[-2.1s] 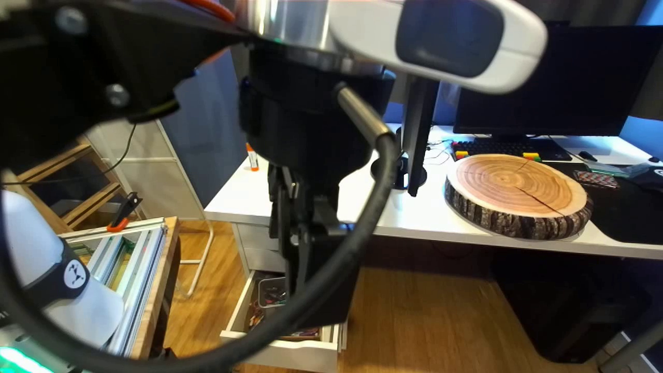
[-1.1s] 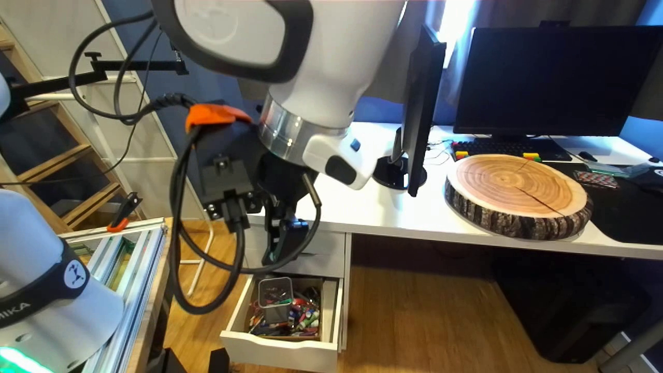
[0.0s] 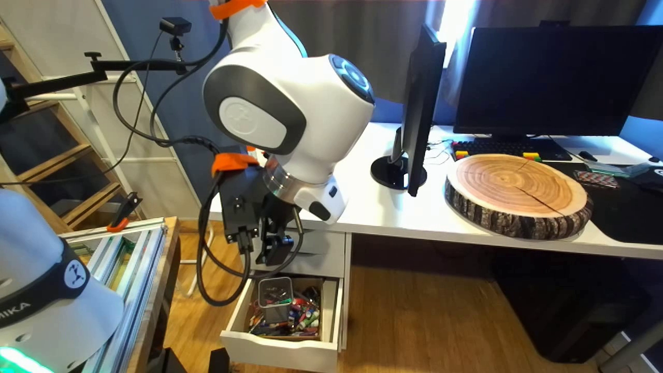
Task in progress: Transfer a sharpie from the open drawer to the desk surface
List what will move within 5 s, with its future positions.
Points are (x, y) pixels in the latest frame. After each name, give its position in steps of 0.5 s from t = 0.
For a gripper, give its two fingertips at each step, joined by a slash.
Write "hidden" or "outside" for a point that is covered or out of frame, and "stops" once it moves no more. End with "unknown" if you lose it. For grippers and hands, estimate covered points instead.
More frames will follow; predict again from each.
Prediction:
gripper: (261, 262)/(252, 222) (248, 266)/(245, 228) (268, 263)/(268, 231) (284, 274)/(285, 245) (281, 283)/(282, 254) (273, 288)/(276, 259) (273, 294)/(278, 267) (277, 299)/(281, 280) (282, 299)/(284, 289) (281, 303)/(284, 292) (283, 297)/(283, 295)

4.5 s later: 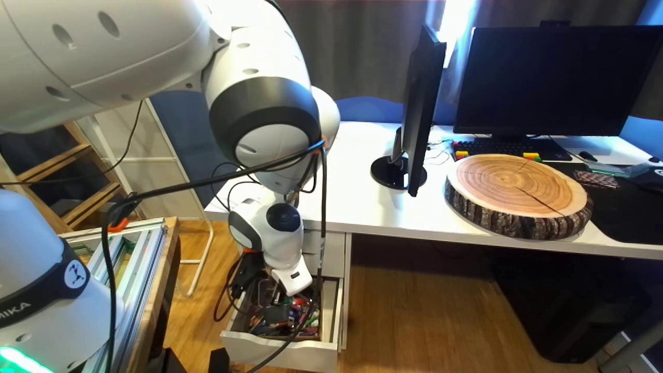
green sharpie: hidden hidden hidden (272, 307) (273, 305) (275, 301) (279, 284) (282, 266) (282, 238) (275, 204) (269, 176)
gripper: (281, 302)/(284, 293) (283, 297)/(283, 295) (282, 305)/(287, 293) (289, 302)/(291, 299) (291, 299)/(292, 296) (291, 295)/(292, 292) (288, 285)/(289, 282) (288, 263)/(289, 260) (287, 235)/(288, 232) (281, 199)/(281, 196) (275, 168)/(274, 165)

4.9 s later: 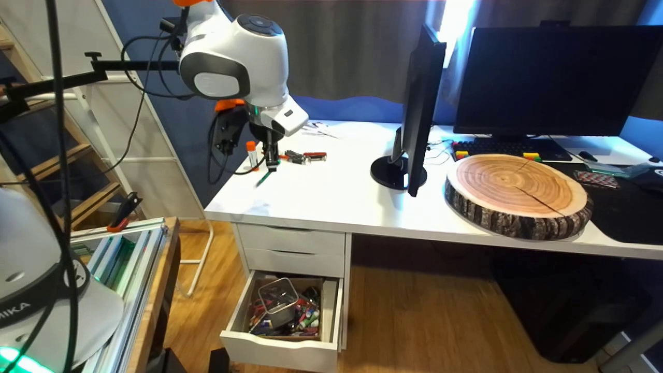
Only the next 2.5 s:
green sharpie: (266, 175) (276, 178) (288, 184) (294, 194) stops
gripper: (273, 170)/(273, 167) (282, 173)/(281, 170) (294, 184)/(293, 180) (301, 189)/(298, 173) (300, 185)/(295, 160) (286, 169)/(281, 143)

